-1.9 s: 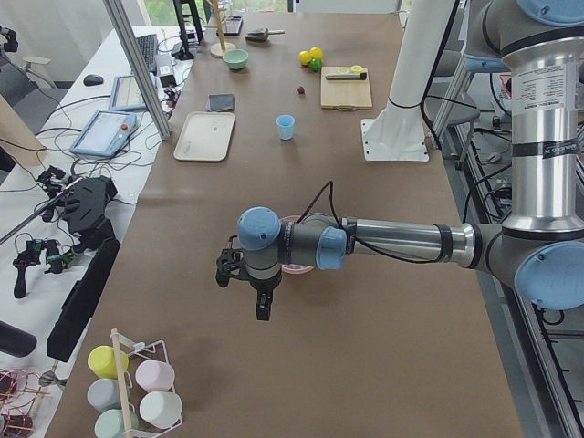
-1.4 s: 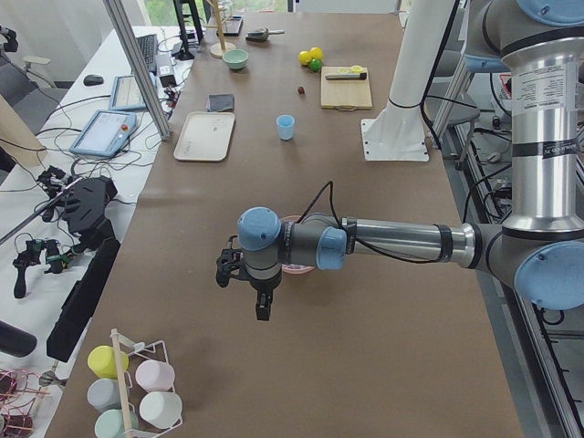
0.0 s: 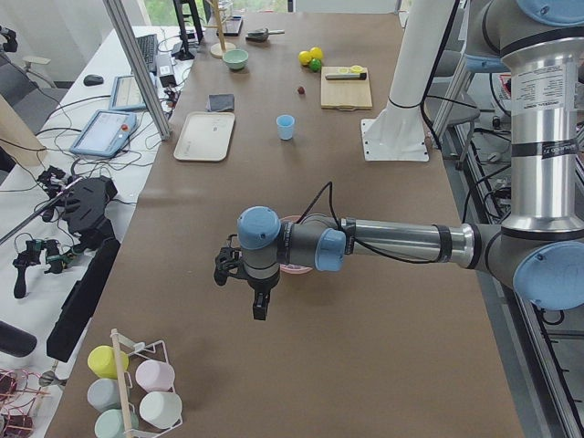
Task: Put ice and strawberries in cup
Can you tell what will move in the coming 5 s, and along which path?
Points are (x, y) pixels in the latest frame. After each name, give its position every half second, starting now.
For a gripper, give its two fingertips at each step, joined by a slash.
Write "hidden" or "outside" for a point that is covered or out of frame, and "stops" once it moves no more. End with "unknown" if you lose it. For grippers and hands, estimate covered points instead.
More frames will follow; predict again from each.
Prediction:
robot's left gripper: (262, 314)/(268, 283) (258, 311)/(265, 280) (258, 310)/(264, 279) (257, 309)/(264, 278) (239, 293)/(249, 263) (243, 274)/(256, 246) (248, 269)/(260, 243) (265, 253)/(274, 227) (288, 256)/(295, 231) (288, 259)/(294, 238) (282, 260)/(288, 240)
robot's right gripper: outside outside (281, 26)/(284, 18) (287, 56)/(289, 47) (285, 56)/(287, 47) stops

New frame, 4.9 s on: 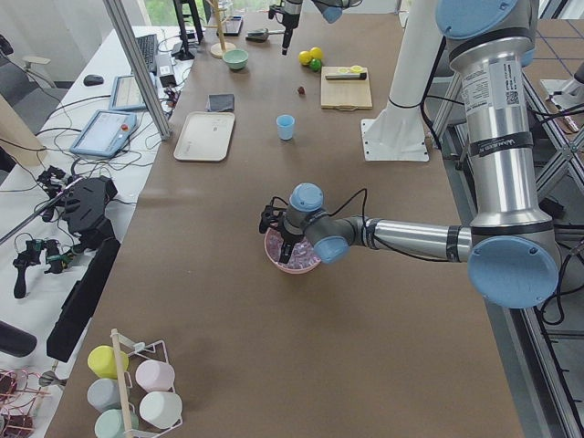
robot's left gripper: (282, 260)/(288, 240) (283, 257)/(289, 238) (284, 256)/(288, 242) (285, 246)/(286, 246) (284, 240)/(284, 239) (279, 250)/(284, 234) (282, 252)/(290, 230) (287, 253)/(295, 231) (293, 254)/(300, 232) (295, 256)/(302, 235) (297, 252)/(302, 238)

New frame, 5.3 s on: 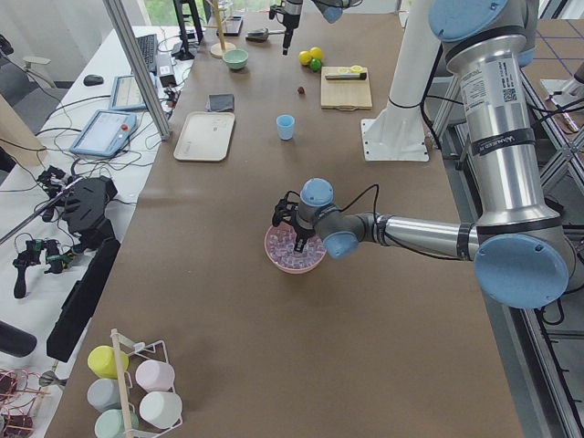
robot's left gripper: (298, 250)/(301, 240) (297, 249)/(301, 238) (298, 243)/(301, 233) (291, 238)/(295, 227) (269, 208)/(273, 197) (262, 158)/(265, 147) (272, 129)/(274, 119) (286, 120)/(288, 111) (286, 119)/(288, 110) (281, 120)/(282, 111) (280, 121)/(281, 112)

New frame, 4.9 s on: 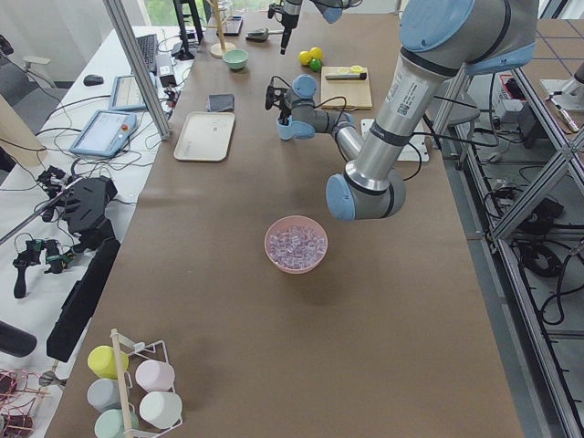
robot's left gripper: (280, 121)/(281, 112) (280, 126)/(283, 108) (279, 126)/(282, 106) (283, 130)/(285, 112) (277, 154)/(282, 137) (271, 190)/(279, 172) (280, 231)/(289, 211) (286, 249)/(294, 227) (288, 252)/(295, 232) (293, 249)/(299, 232) (301, 252)/(307, 236)

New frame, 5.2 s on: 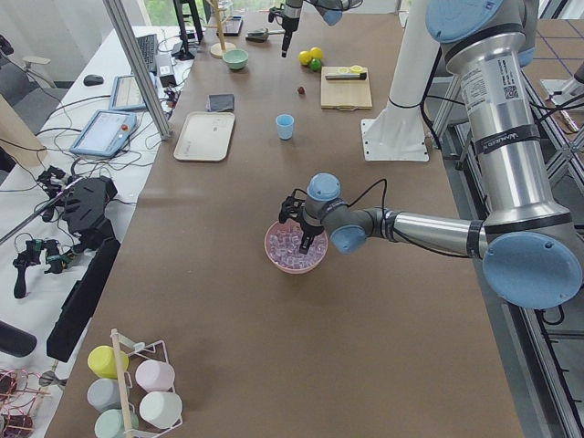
clear ice cube: (304, 252) (304, 252) (304, 251) (304, 250) (294, 236) (280, 217) (267, 198) hidden hidden hidden hidden
robot's left gripper: (303, 252)/(309, 237) (305, 252)/(310, 239) (306, 252)/(310, 244) (306, 250)/(309, 244) (303, 243)/(306, 236) (291, 232)/(294, 225) (273, 201)/(275, 194) (270, 161)/(272, 154) (275, 139)/(277, 132) (281, 125)/(282, 119) (285, 120)/(286, 114)

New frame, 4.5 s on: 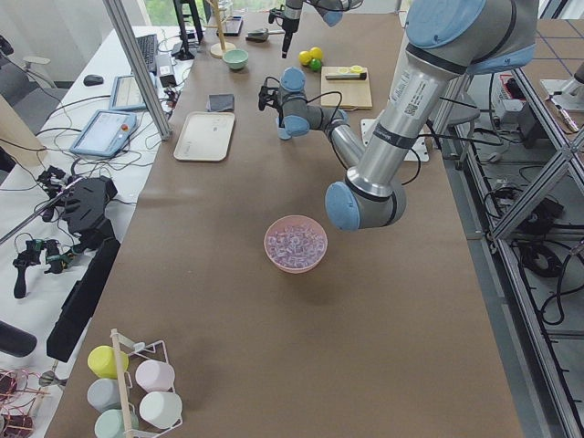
robot's left gripper: (281, 125)/(282, 119) (285, 120)/(286, 114) (286, 119)/(287, 113) (283, 118)/(284, 112) (275, 119)/(276, 113) (282, 119)/(284, 113) (278, 118)/(279, 113) (278, 123)/(280, 108) (275, 130)/(279, 112) (263, 148)/(270, 132) (233, 207)/(248, 188)

